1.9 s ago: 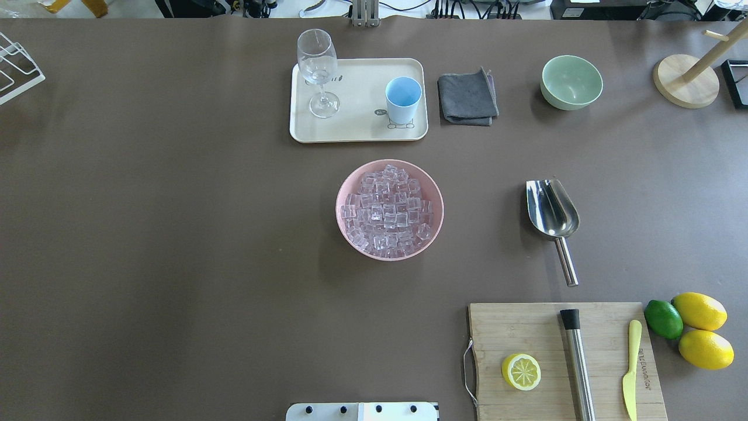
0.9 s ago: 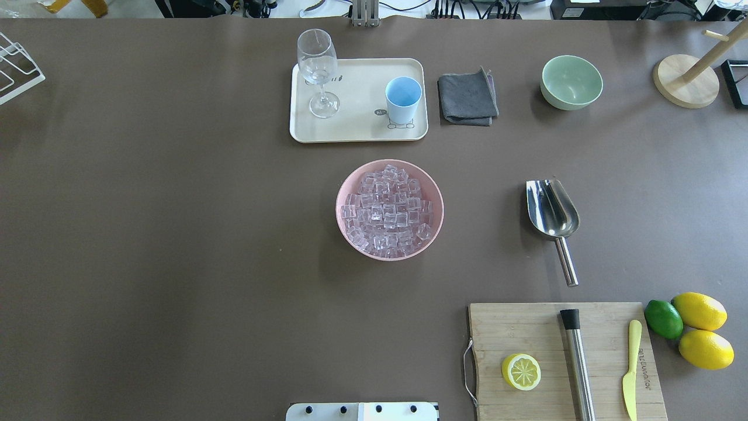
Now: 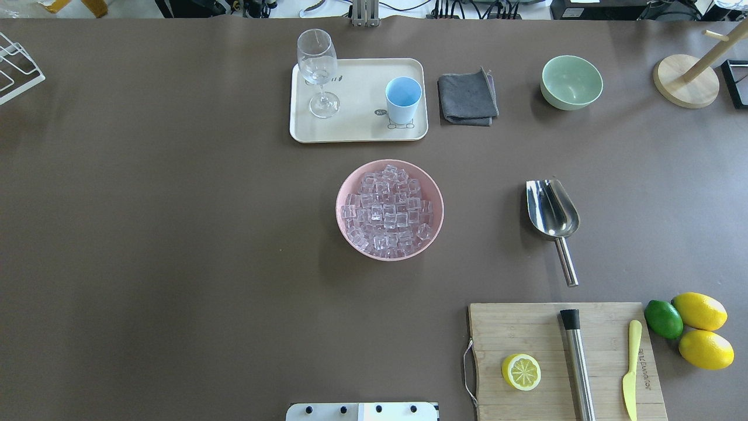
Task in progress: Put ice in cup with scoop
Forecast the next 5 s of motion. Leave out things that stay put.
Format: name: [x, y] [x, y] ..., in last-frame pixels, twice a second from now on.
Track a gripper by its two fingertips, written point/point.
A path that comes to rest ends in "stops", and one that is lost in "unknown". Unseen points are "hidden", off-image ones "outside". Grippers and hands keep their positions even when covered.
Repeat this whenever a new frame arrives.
robot's left gripper: outside [16, 148]/[33, 179] [113, 164]/[115, 205] [198, 188]/[190, 233] [237, 186]/[228, 232] [246, 196]/[236, 241] [273, 215]/[265, 261] [287, 234]/[279, 280] [306, 222]/[305, 268] [321, 223]/[321, 269] [324, 207]/[327, 253]
robot's right gripper: outside outside outside outside [714, 164]/outside [637, 188]/[686, 191] [582, 233]/[630, 233] [555, 258]/[601, 256] [548, 271]/[593, 268] [544, 271]/[588, 269] [543, 273]/[587, 270]

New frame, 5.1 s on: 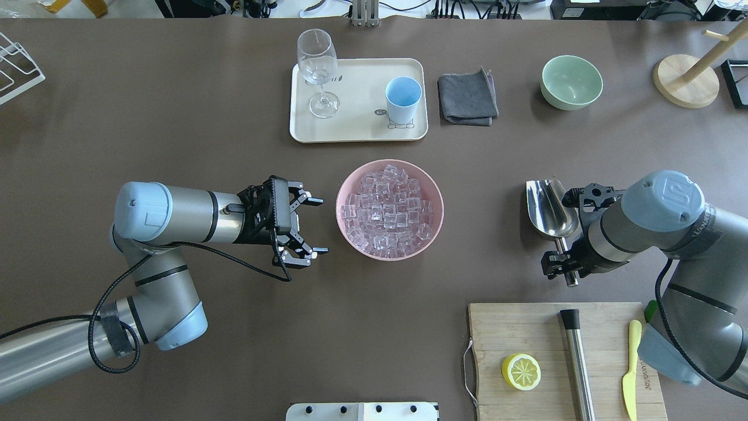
metal scoop: [554, 219] [554, 218] [558, 215] [570, 195] [583, 175] [586, 159] [583, 146] [566, 153] [539, 180] [509, 210] [489, 223]
robot's left gripper: [324, 206]/[328, 252] [324, 205]/[328, 250] [321, 205]/[325, 250] [321, 205]/[325, 249] [325, 206]/[329, 249] [324, 208]/[328, 250] [326, 207]/[330, 249] [326, 205]/[331, 248] [330, 206]/[335, 248] [333, 204]/[340, 245] [339, 206]/[345, 247]
robot's right gripper: [545, 273]/[585, 271] [557, 273]/[567, 273] [555, 273]/[565, 273] [560, 273]/[570, 273] [598, 237]/[608, 234] [629, 207]/[637, 201] [634, 191]/[640, 182] [625, 194]/[630, 184] [611, 218]/[614, 207] [590, 254]/[595, 243] [555, 262]/[562, 252]

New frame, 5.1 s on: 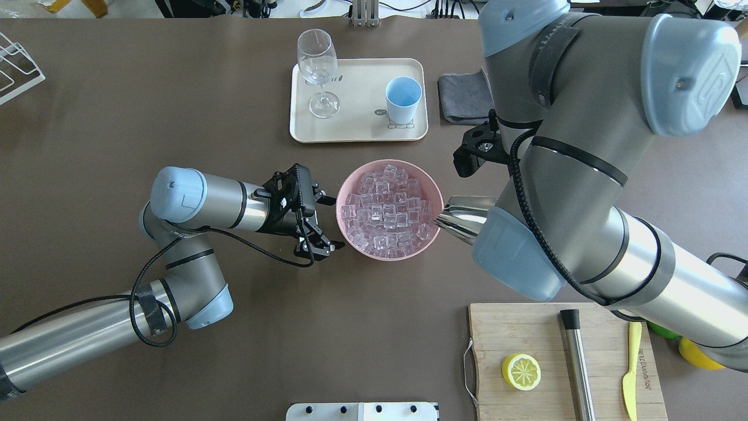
metal scoop: [486, 222] hidden hidden hidden hidden hidden hidden hidden hidden [410, 224] [409, 225]
robot's right gripper: [548, 262]/[556, 252] [517, 258]/[526, 249] [505, 270]/[514, 261] [498, 271]/[507, 261] [494, 268]/[502, 259] [483, 261]/[490, 252] [472, 254]/[479, 244] [470, 249]/[476, 240] [470, 252]/[476, 243] [473, 255]/[478, 245] [471, 250]/[474, 240]

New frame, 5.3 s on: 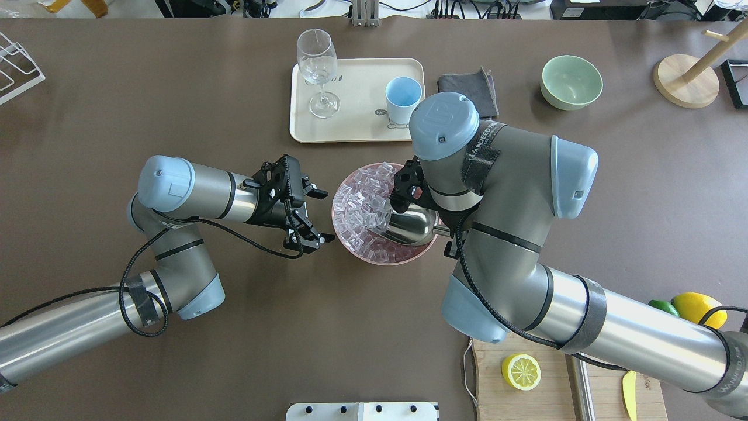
metal scoop: [408, 226] [404, 224] [401, 224] [394, 228] [392, 242] [392, 243] [392, 242] [394, 233] [404, 220] [422, 197] [449, 165]
pink bowl of ice: [386, 214] [388, 217] [388, 217] [382, 223] [382, 238] [382, 234] [382, 230] [380, 229] stops
heap of clear ice cubes: [365, 216] [365, 218] [365, 221] [363, 225] [372, 241] [373, 242] [374, 241] [377, 232] [386, 219] [404, 194] [431, 159]
clear ice cube: [367, 248] [367, 251] [366, 253] [360, 261] [372, 331] [379, 355] [385, 377] stops
clear ice cube: [346, 229] [346, 231] [345, 232] [339, 239] [336, 256] [332, 277] [329, 297] stops
clear ice cube: [344, 213] [343, 213] [343, 215] [337, 219] [338, 231] [338, 232] [339, 232] [340, 225] [350, 209] [368, 182] [393, 150]
robot's left gripper: [329, 200]/[335, 240] [328, 199]/[334, 239] [328, 198]/[334, 238] [327, 197]/[333, 238] [327, 196]/[333, 236] [326, 195]/[332, 235] [326, 195]/[332, 235] [326, 195]/[331, 235] [313, 194]/[317, 234] [297, 195]/[300, 235] [289, 198]/[291, 238]
robot's right gripper: [469, 249]/[472, 239] [465, 248]/[467, 238] [462, 246]/[463, 237] [454, 251]/[455, 241] [451, 258]/[451, 248] [449, 264]/[449, 254] [450, 265]/[450, 255] [454, 255]/[455, 245] [462, 249]/[463, 238] [477, 234]/[479, 224] [498, 209]/[503, 200]

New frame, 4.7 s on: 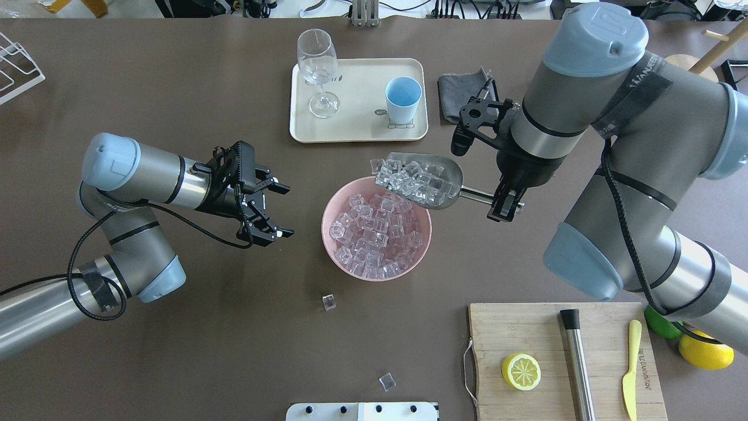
metal scoop: [432, 184] [464, 150] [485, 126] [487, 110] [475, 102] [452, 93] [436, 94] [427, 102] [424, 108] stops
heap of clear ice cubes: [414, 180] [446, 143] [470, 117] [474, 99] [462, 91] [442, 82] [427, 82] [415, 89] [413, 94] stops
clear ice cube: [378, 167] [403, 149] [410, 172] stops
robot's left gripper: [292, 195]/[294, 235] [282, 202]/[283, 243] [246, 220]/[246, 265] [210, 229]/[209, 272] [145, 205]/[148, 243] [64, 181]/[79, 210] outside outside outside stops
robot's right gripper: [487, 223]/[489, 213] [509, 201]/[515, 192] [516, 192]/[525, 186] [514, 176]/[525, 171] [501, 171]/[512, 167] [476, 156]/[487, 153] [451, 141]/[463, 139] [438, 144]/[449, 143] [437, 149]/[448, 148] [432, 153]/[443, 152] [424, 145]/[436, 145]

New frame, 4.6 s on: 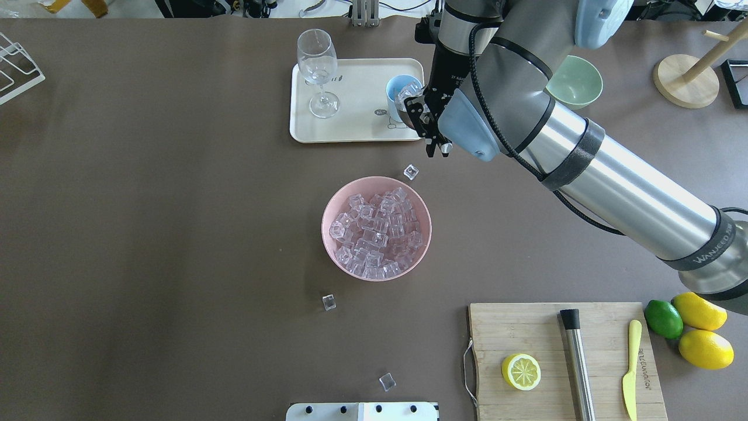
metal scoop: [420, 112] [420, 109] [420, 106] [422, 103] [481, 128] [530, 167] [549, 193] [546, 199] [544, 206] [541, 207] [536, 206]
robot's right gripper: [431, 153]/[442, 153] [423, 142]/[435, 142] [423, 137]/[434, 138] [428, 141]/[440, 141] [482, 173]/[494, 172] [542, 222]/[554, 221] [560, 253]/[571, 252] [558, 271]/[569, 270] [547, 265]/[557, 265] [544, 263]/[553, 262] [538, 261]/[547, 260]

